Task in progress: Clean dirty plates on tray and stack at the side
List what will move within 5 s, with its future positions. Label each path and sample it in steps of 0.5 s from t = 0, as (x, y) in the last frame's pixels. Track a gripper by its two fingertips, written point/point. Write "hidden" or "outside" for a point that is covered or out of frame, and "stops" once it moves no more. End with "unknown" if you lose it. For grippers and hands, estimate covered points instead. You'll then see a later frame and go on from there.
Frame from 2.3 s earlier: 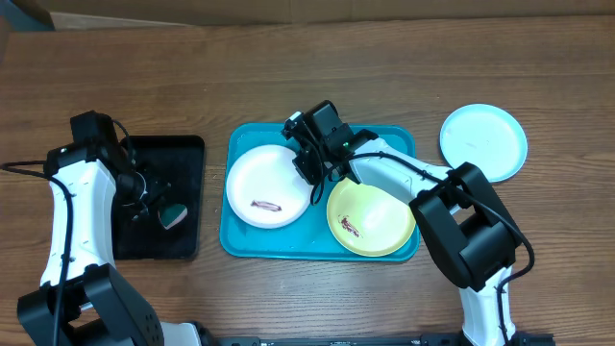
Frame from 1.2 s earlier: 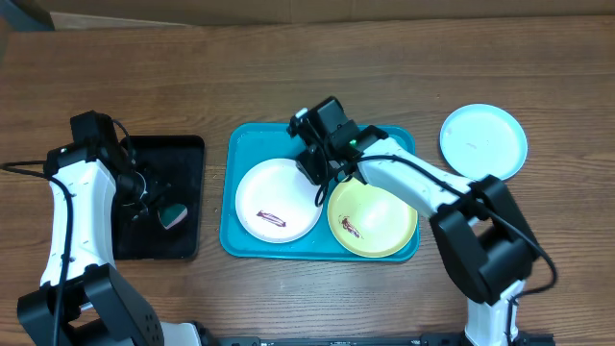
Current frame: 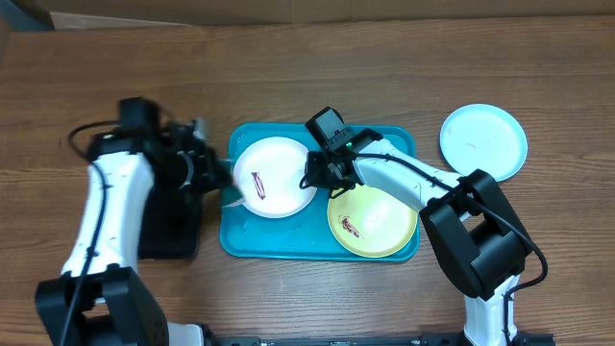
white plate: (275, 177) (280, 181) (280, 181) (280, 181) (279, 182) (278, 183) (276, 183) (284, 170) (295, 154) (283, 130) (325, 112)
green sponge: (230, 193) (268, 179) (291, 185) (268, 182) (249, 181) (247, 187) (245, 193) (210, 199) (167, 206) stops
robot's left gripper: (231, 178)/(232, 178) (267, 165)/(267, 165) (289, 175)/(290, 175) (256, 187)/(256, 187) (254, 157)/(254, 157) (289, 170)/(289, 170) (241, 188)/(242, 188) (186, 186)/(187, 186) (157, 197)/(157, 197) stops
robot's right gripper: (320, 179)/(320, 179) (325, 182)/(325, 182) (324, 181)/(324, 181) (324, 180)/(324, 181) (324, 180)/(324, 180) (324, 180)/(324, 180) (323, 180)/(323, 180) (334, 182)/(334, 182) (333, 130)/(333, 130) (298, 115)/(298, 115) (292, 115)/(292, 115)

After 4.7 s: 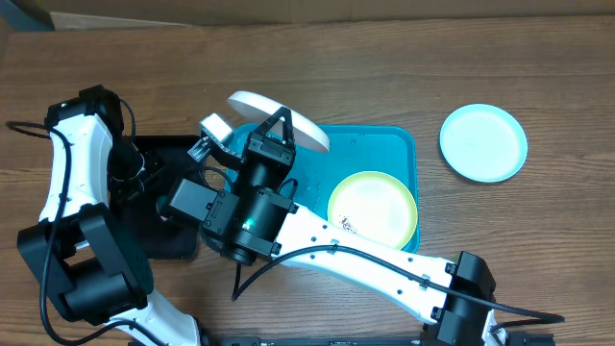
white plate: (279, 121) (356, 105) (434, 90) (491, 109) (486, 137) stops
yellow plate: (372, 214) (372, 214) (372, 214) (372, 214) (372, 214) (372, 214) (372, 214) (371, 214) (342, 202) (308, 196) (301, 185)
green sponge: (169, 205) (169, 205) (169, 205) (169, 205) (169, 205) (169, 203) (169, 203) (169, 203) (199, 193) (251, 188) (292, 187)
robot's left gripper: (161, 197)/(161, 197) (161, 197)/(162, 197) (161, 197)/(162, 197) (161, 195)/(161, 195) (161, 195)/(161, 195) (161, 194)/(161, 194) (161, 193)/(161, 193) (161, 193)/(161, 192) (187, 179)/(187, 179) (252, 174)/(253, 174) (293, 175)/(294, 175)
robot's right gripper: (294, 113)/(294, 113) (314, 115)/(314, 115) (473, 99)/(473, 99) (549, 131)/(550, 131) (510, 145)/(539, 168) (428, 146)/(463, 162) (381, 175)/(406, 166) (387, 191)/(402, 184) (383, 185)/(383, 185) (349, 186)/(349, 186) (342, 180)/(342, 180)

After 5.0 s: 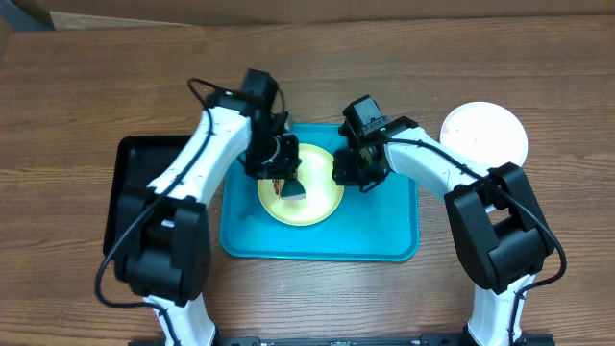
yellow plate: (301, 185) (297, 181) (296, 180) (296, 179) (296, 179) (296, 179) (293, 180) (290, 182) (286, 184) (289, 184) (292, 185)
green sponge: (292, 187) (307, 186) (298, 181) (292, 178) (292, 178) (292, 178) (279, 183) (266, 188) (253, 193) (285, 188) (301, 181)
robot's left gripper: (293, 175)/(294, 175) (300, 177)/(314, 174) (284, 166)/(299, 162) (278, 172)/(299, 167) (278, 166)/(294, 164) (281, 172)/(295, 169) (294, 174)/(294, 174) (290, 179)/(290, 179) (242, 189)/(242, 189) (298, 145)/(298, 145) (298, 176)/(298, 176)
robot's right gripper: (342, 180)/(342, 180) (338, 174)/(338, 174) (337, 173)/(337, 173) (337, 173)/(337, 173) (337, 173)/(337, 173) (337, 173)/(337, 173) (337, 173)/(337, 173) (337, 173)/(337, 173) (328, 177)/(328, 177) stops

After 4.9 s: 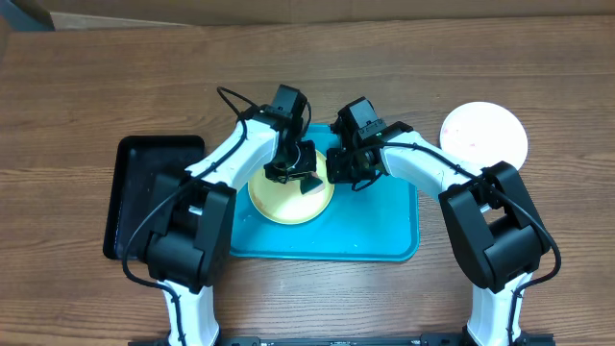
yellow plate: (291, 185) (294, 187) (297, 189) (303, 175) (311, 134) (318, 94) (340, 100) (411, 96) (501, 97) (495, 127) (483, 141)
green sponge: (310, 184) (264, 169) (217, 155) (166, 164) (163, 185) (160, 207) stops
robot's left gripper: (303, 175)/(303, 175) (258, 175)/(259, 175) (214, 152)/(215, 152) (149, 160)/(149, 160) (151, 202)/(152, 202) (150, 201)/(150, 201) (151, 201)/(151, 200) (151, 201)/(151, 201) (151, 200)/(151, 200) (150, 200)/(151, 199) (148, 195)/(148, 195)
robot's right gripper: (332, 175)/(333, 175) (332, 175)/(332, 175) (334, 180)/(334, 180) (351, 157)/(351, 157) (384, 114)/(385, 114) (342, 86)/(342, 86) (343, 90)/(343, 90) (461, 87)/(461, 87) (560, 126)/(560, 126) (530, 147)/(542, 156) (482, 135)/(515, 161)

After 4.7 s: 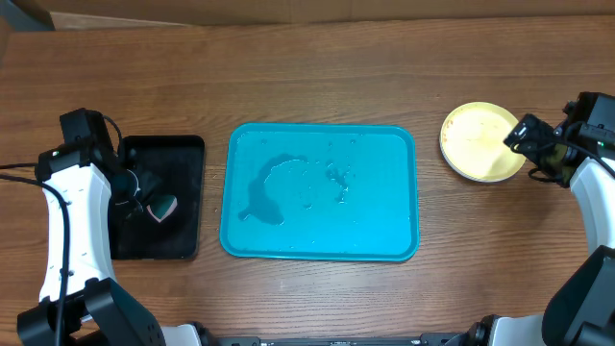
green sponge: (160, 207) (165, 205) (170, 204) (167, 200) (173, 206) (168, 205) (173, 212) (172, 210) (166, 202) stops
robot's left gripper: (150, 200)/(151, 199) (146, 187)/(146, 186) (148, 207)/(176, 178) (148, 183)/(156, 175) (163, 202)/(164, 201) (156, 191)/(156, 191) (172, 218)/(172, 218) (169, 212)/(169, 212) (151, 189)/(152, 188) (156, 199)/(156, 198) (125, 167)/(128, 165)
robot's right gripper: (509, 134)/(547, 162) (443, 143)/(477, 164) (378, 158)/(415, 164) (368, 158)/(405, 162) (368, 157)/(405, 161) (370, 157)/(408, 160) (370, 157)/(408, 160) (370, 156)/(408, 159) (370, 156)/(408, 159) (371, 157)/(408, 161) (387, 134)/(430, 129)

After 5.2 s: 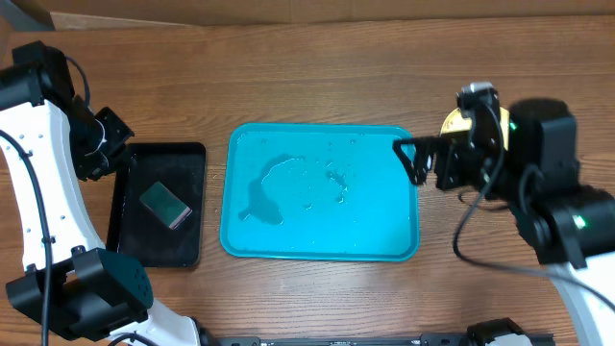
robot's left gripper: (132, 166)/(135, 163) (141, 177)/(184, 146) (135, 268)/(197, 252) (132, 317)/(200, 305) stops
robot's right gripper: (398, 151)/(443, 143) (430, 212)/(480, 198) (444, 233)/(498, 219) (459, 236)/(517, 225) (460, 236)/(518, 225) (460, 236)/(518, 226) (444, 207)/(499, 197) (423, 206)/(470, 190) (417, 210)/(463, 190) (438, 197)/(487, 186) (450, 194)/(499, 191)

